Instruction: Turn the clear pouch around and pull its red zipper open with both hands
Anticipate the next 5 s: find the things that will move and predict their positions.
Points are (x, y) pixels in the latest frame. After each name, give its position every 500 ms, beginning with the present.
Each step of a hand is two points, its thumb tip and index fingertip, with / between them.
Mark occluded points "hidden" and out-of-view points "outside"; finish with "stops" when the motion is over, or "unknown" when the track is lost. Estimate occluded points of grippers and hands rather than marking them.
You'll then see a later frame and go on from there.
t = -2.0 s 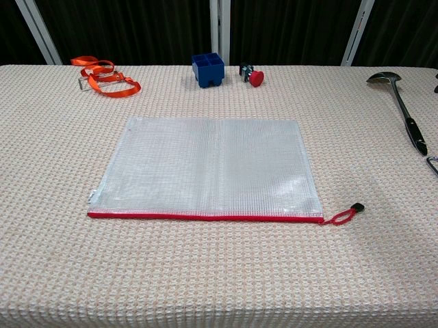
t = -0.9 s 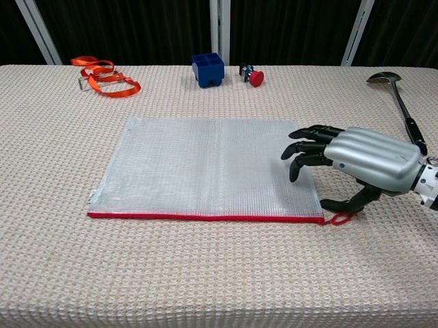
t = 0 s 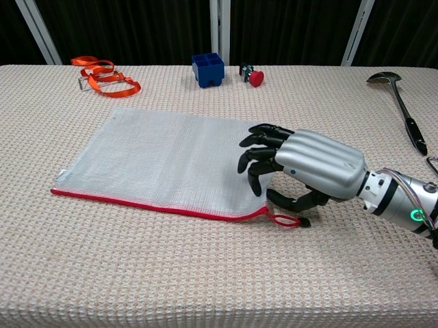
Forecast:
clear mesh pouch with red zipper: (174, 163) (216, 141) (347, 114) (333, 116) (282, 139) (259, 159) (259, 159) (266, 153) (276, 145) (280, 141) (281, 140)
right robot hand: (268, 193)/(258, 195) (264, 137)/(256, 144) outside (268, 33)/(252, 29) (215, 98)/(176, 81) (183, 162)/(111, 115) (175, 191)/(121, 161) (193, 192)/(135, 158) (208, 181)/(158, 146) (189, 181)/(162, 163) (180, 181)/(163, 173)

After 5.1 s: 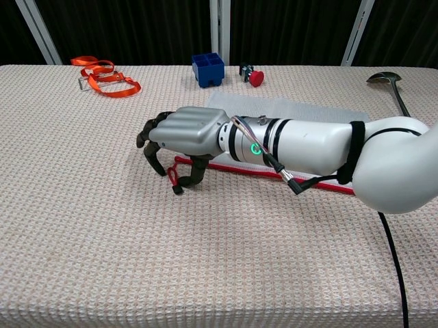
clear mesh pouch with red zipper: (281, 140) (279, 140) (270, 141) (250, 141) (237, 147) (234, 147) (234, 146) (232, 144) (222, 140) (205, 136) (190, 135)
left robot hand: outside outside outside (11, 123)/(27, 59) (77, 127)/(98, 74) (101, 127)/(116, 85) (108, 122)/(119, 96) (111, 114)/(112, 100) (105, 109)/(96, 99) (89, 106)/(79, 94) (76, 102)/(65, 92)
right robot hand: (179, 181)/(164, 174) (171, 171)/(166, 173) (151, 146)/(147, 150) (102, 74)/(96, 84) (83, 68)/(77, 74) (78, 63)/(71, 68) (77, 60)/(70, 65) (77, 56)/(71, 62) (91, 63)/(85, 70) (123, 82)/(117, 90) (160, 102)/(153, 112)

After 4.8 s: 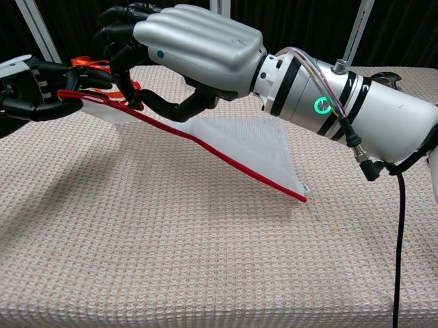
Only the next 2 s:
clear mesh pouch with red zipper: (198, 133) (179, 137) (171, 131) (168, 128) (178, 149)
left robot hand: (81, 103)/(70, 92) (68, 100)/(57, 92) (58, 105)/(48, 98) (59, 109)/(47, 101) (54, 138)/(62, 101)
right robot hand: (142, 95)/(135, 104) (188, 113)/(181, 123) (252, 152)/(244, 162) (300, 161)/(292, 173) (321, 170)/(274, 114)

